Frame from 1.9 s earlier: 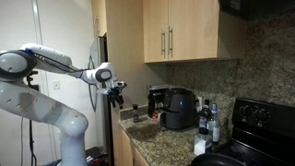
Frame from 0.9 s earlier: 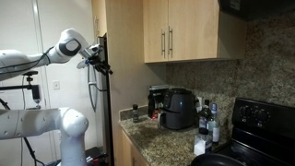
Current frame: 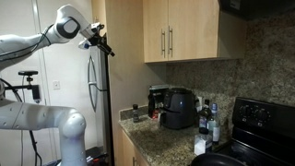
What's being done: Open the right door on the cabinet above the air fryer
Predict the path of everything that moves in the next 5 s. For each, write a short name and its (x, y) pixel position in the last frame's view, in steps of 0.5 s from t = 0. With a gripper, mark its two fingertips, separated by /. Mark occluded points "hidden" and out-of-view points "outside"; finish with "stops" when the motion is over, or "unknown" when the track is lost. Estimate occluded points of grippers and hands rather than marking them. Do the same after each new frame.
gripper: (114, 55)/(109, 54) (118, 37)/(114, 34) (137, 29)/(133, 26) (146, 22)/(142, 20) (164, 25)/(159, 27) (167, 29)/(161, 32) (164, 37)/(157, 41) (167, 34)/(161, 37) (170, 34)/(164, 36) (172, 35)/(167, 37) (173, 34)/(168, 36)

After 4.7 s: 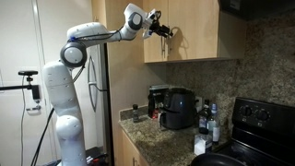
light wooden cabinet door with metal handle: (193, 29) (193, 29) (192, 29) (192, 29) (188, 29) (184, 29) (180, 29) stops
gripper: (173, 35)/(167, 37) (173, 34)/(169, 36) (171, 35)/(170, 36) (170, 35)/(169, 35) (163, 33)/(162, 33) (155, 29)/(155, 30) (145, 22)/(146, 23) (117, 39)/(122, 39) (111, 78)/(121, 73) (103, 75)/(108, 72) (107, 56)/(112, 53)

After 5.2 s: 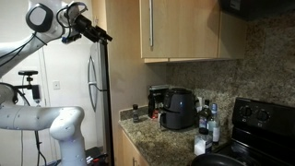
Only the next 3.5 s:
light wooden cabinet door with metal handle: (179, 29) (179, 29) (179, 29) (180, 28) (180, 28) (181, 28) (186, 28) (190, 28)
gripper: (107, 44)/(112, 40) (113, 44)/(117, 40) (133, 26)/(138, 18) (138, 20)/(143, 10) (154, 15)/(159, 1) (155, 7)/outside (164, 3)/outside (150, 32)/(163, 14)

